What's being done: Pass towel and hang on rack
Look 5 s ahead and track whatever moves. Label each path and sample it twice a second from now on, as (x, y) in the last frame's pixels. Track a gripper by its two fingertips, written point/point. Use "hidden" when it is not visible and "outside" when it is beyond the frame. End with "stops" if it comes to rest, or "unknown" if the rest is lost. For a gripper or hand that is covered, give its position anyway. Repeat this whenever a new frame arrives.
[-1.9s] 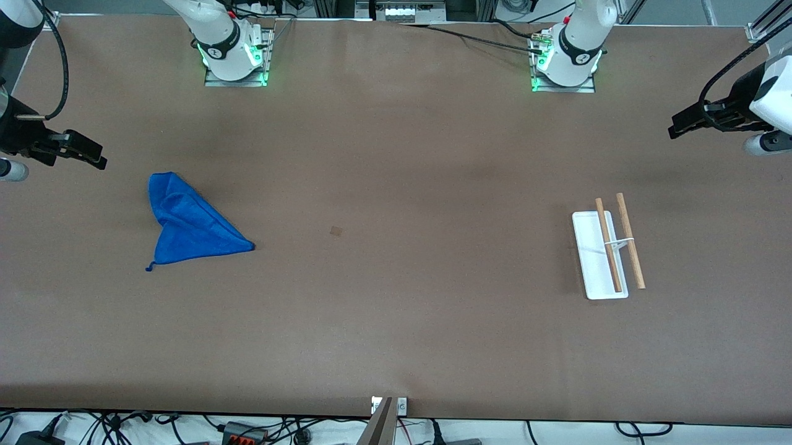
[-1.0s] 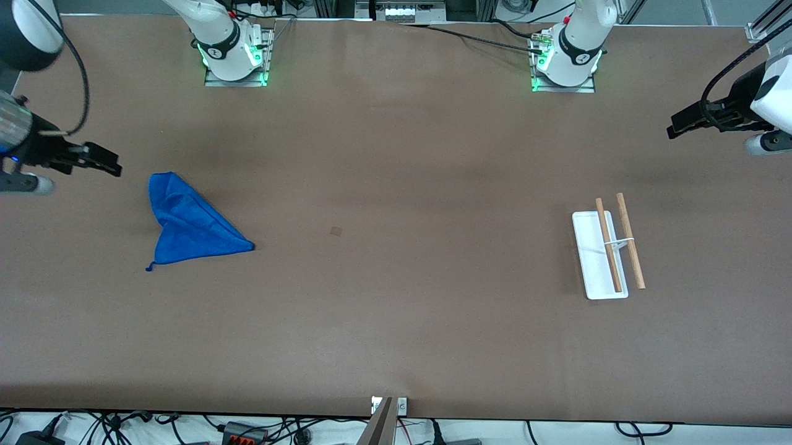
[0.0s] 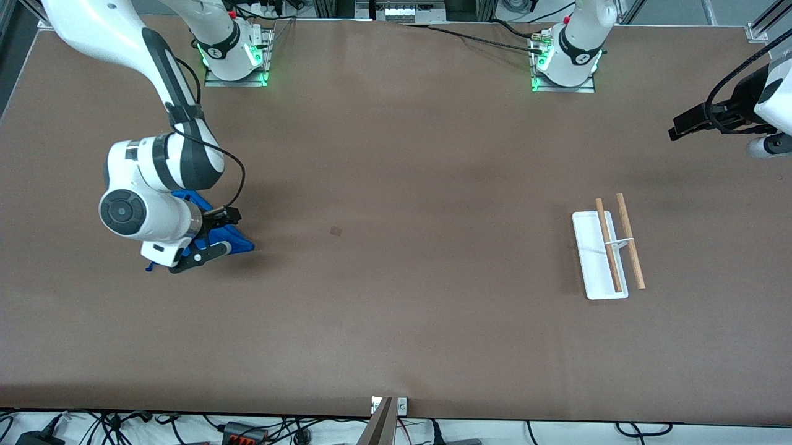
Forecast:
blue towel: (193, 224) (193, 224) (193, 224) (193, 224) (193, 224) (196, 231) (279, 269) (417, 225) (434, 221) stops
robot's left gripper: (671, 136)/(717, 130) (674, 135)/(720, 131) (674, 136)/(720, 132) (674, 136)/(720, 132) (673, 137)/(719, 132) (673, 137)/(719, 133) (673, 137)/(719, 133) (664, 141)/(709, 137) (602, 147)/(636, 149) (555, 155)/(582, 173) (509, 173)/(531, 200)
robot's right gripper: (199, 234)/(232, 221) (227, 253)/(252, 232) (240, 252)/(260, 234) (242, 245)/(257, 231) (246, 240)/(250, 236) (245, 246)/(246, 245) (269, 244)/(269, 243) (388, 197)/(389, 196) (446, 180)/(447, 179) stops

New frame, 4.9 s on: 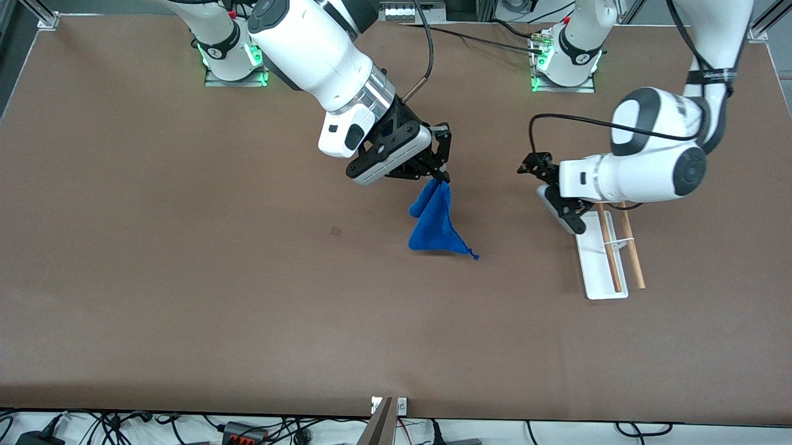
blue towel: (437, 225) (434, 219) (433, 224) (432, 225) (429, 226) (430, 227) (448, 227) (494, 226) (539, 225) (571, 238) (584, 242)
robot's left gripper: (519, 170)/(541, 197) (480, 181)/(500, 210) (450, 191)/(465, 222) (442, 205)/(454, 238) (425, 220)/(435, 251) (424, 233)/(427, 241) (440, 234)/(441, 235) (489, 224)/(490, 225) (556, 209)/(556, 209) (606, 214)/(607, 215) (626, 225)/(626, 226)
robot's right gripper: (445, 182)/(446, 181) (444, 183)/(445, 183) (443, 185)/(444, 184) (442, 187)/(442, 186) (441, 188)/(442, 187) (441, 188)/(442, 188) (436, 191)/(445, 186) (415, 194)/(455, 174) (341, 206)/(386, 196) (222, 235)/(265, 239) (173, 238)/(215, 248)

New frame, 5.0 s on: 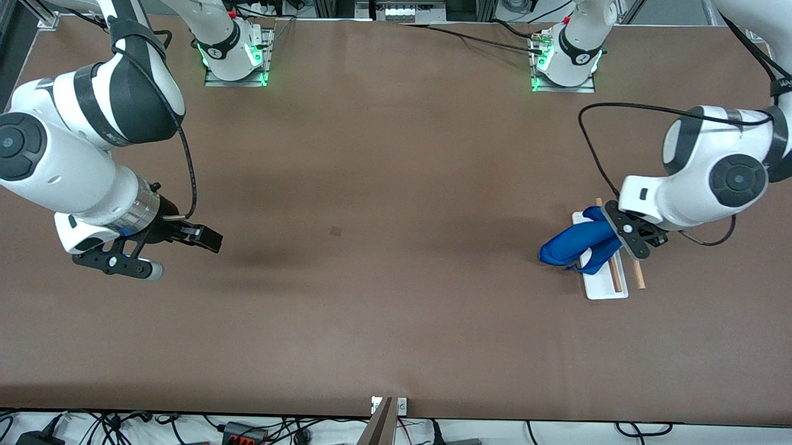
blue towel: (583, 242) (599, 241) (612, 240) stops
robot's left gripper: (625, 224)/(625, 225) (646, 230)/(647, 231) (661, 235)/(662, 236) (649, 241)/(650, 242) (648, 244)/(649, 245) (646, 243)/(649, 248) (652, 231)/(668, 257) (679, 215)/(699, 247) (704, 194)/(728, 226) (716, 172)/(747, 202) (692, 164)/(727, 192)
robot's right gripper: (174, 238)/(215, 248) (95, 238)/(141, 244) (38, 213)/(88, 216) (45, 194)/(94, 197) (61, 169)/(107, 171) (55, 170)/(102, 172) (54, 171)/(101, 173) (47, 169)/(95, 172) (57, 166)/(104, 168) stops

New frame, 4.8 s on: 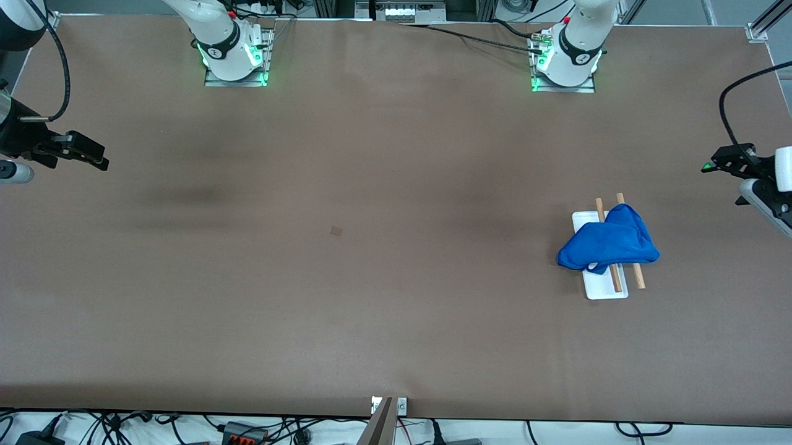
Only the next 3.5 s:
robot's left gripper: (703, 169)/(735, 199) (673, 149)/(718, 168) (663, 143)/(709, 145) (663, 145)/(710, 140) (655, 151)/(698, 143) stops

